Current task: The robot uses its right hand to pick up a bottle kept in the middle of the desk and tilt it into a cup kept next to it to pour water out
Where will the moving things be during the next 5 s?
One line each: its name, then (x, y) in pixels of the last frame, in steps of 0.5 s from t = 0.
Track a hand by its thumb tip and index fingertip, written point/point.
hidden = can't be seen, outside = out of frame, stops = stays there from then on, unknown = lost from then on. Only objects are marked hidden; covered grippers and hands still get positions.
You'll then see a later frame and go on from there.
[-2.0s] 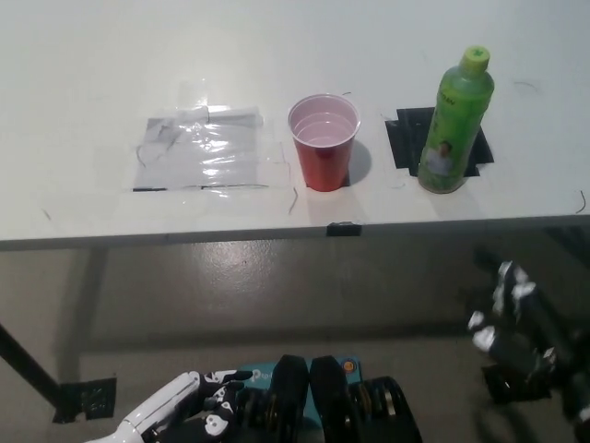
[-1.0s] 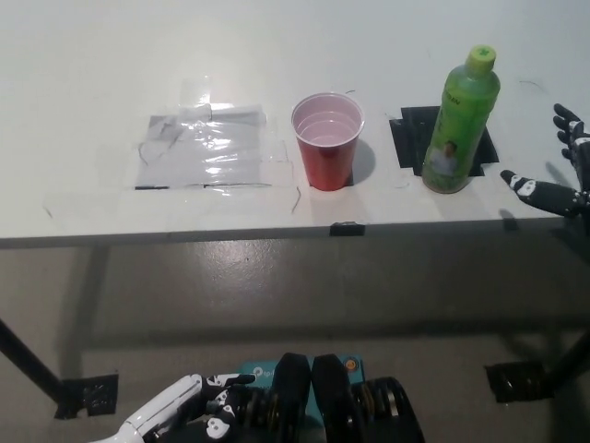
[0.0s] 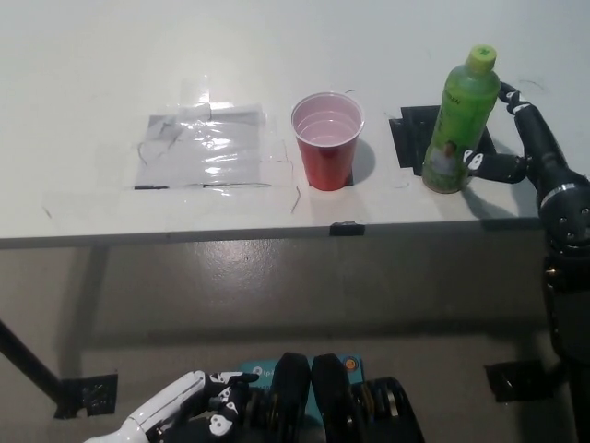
green plastic bottle: (460, 123) (455, 117) (438, 109) (447, 104) (438, 95) (428, 92) (434, 82) (426, 93) (406, 112) (411, 103) (421, 83)
left robot hand: (238, 388)/(259, 377) (246, 389)/(267, 380) (254, 393)/(272, 383) (256, 394)/(275, 386) (261, 395)/(278, 389) stops
right robot hand: (464, 158)/(493, 83) (444, 170)/(472, 108) (420, 148)/(450, 94) (425, 137)/(461, 88) (419, 119)/(453, 71) (412, 94)/(453, 62) (420, 85)/(458, 52) (415, 104)/(440, 58) (401, 132)/(406, 79) (409, 124)/(404, 69) (427, 108)/(408, 50)

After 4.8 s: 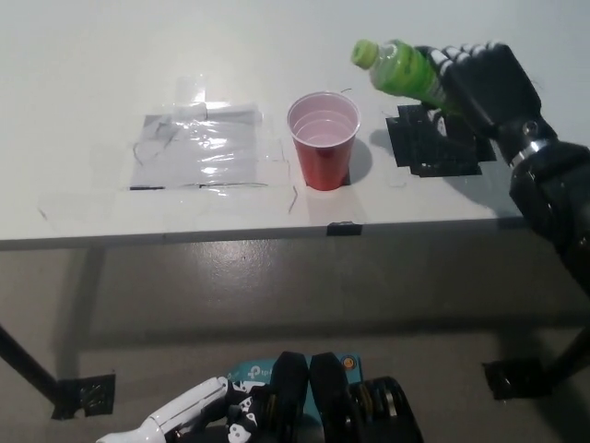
green plastic bottle: (425, 82) (416, 85) (406, 75) (394, 58) (392, 58) (405, 61) (418, 65) (426, 62) (416, 70) (425, 104) (436, 116)
left robot hand: (259, 398)/(277, 391) (258, 398)/(277, 391) (258, 398)/(277, 390) (257, 398)/(276, 390) (256, 397)/(275, 389) (255, 397)/(275, 388) (255, 397)/(274, 387) (254, 399)/(273, 388) (251, 407)/(270, 395) stops
right robot hand: (429, 106)/(414, 48) (425, 110)/(400, 53) (418, 101)/(384, 45) (404, 84)/(364, 33) (398, 83)/(356, 40) (409, 86)/(368, 45) (421, 87)/(380, 49) (429, 84)/(393, 42) (421, 95)/(400, 38) (420, 121)/(431, 70) (424, 121)/(459, 84)

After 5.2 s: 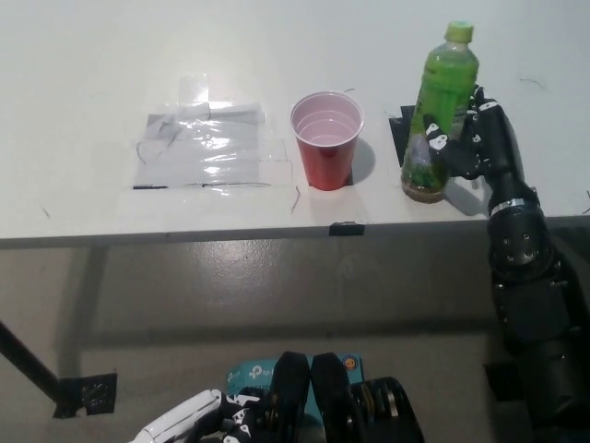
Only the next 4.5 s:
green plastic bottle: (441, 114) (454, 95) (459, 92) (454, 95) (456, 114) (457, 121) (452, 111) (457, 108) (476, 114) (479, 114)
left robot hand: (251, 412)/(270, 401) (251, 412)/(270, 401) (249, 408)/(267, 397) (246, 403)/(264, 391) (244, 399)/(261, 388) (243, 399)/(261, 388) (243, 399)/(261, 388) (243, 399)/(260, 388) (240, 403)/(258, 391) (239, 404)/(257, 391)
right robot hand: (428, 116)/(470, 86) (442, 98)/(493, 78) (446, 103)/(487, 62) (438, 106)/(485, 71) (441, 124)/(482, 86) (440, 139)/(483, 101) (432, 159)/(479, 104) (433, 174)/(483, 109) (452, 196)/(501, 124) (464, 221)/(508, 145)

